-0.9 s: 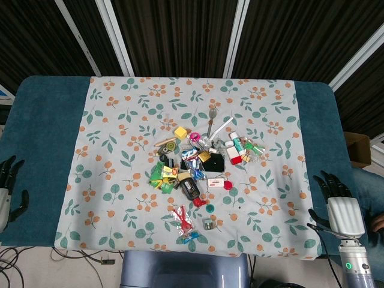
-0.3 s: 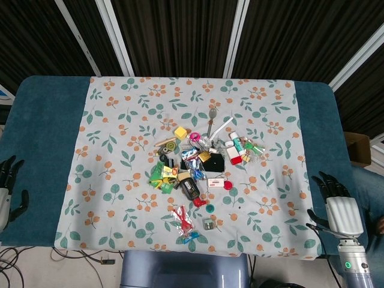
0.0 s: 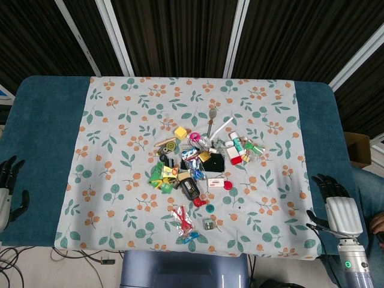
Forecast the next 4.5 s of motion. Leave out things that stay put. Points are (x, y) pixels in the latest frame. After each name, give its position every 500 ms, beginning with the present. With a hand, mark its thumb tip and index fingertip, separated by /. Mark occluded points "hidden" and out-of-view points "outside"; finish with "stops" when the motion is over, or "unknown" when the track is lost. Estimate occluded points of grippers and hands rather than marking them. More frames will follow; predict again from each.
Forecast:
small clear gray-green box: (208, 224) (208, 224) (208, 224) (208, 224) (208, 224) (208, 224) (208, 225) (209, 226) (209, 226) (214, 203)
right robot hand: (308, 211)/(312, 176) (286, 218)/(287, 182) (251, 227)/(241, 192) (237, 235)/(225, 205) (225, 235)/(214, 210) (215, 234)/(206, 214) (212, 232)/(205, 216) (209, 233)/(204, 220) (209, 232)/(205, 220) (214, 211)/(211, 197)

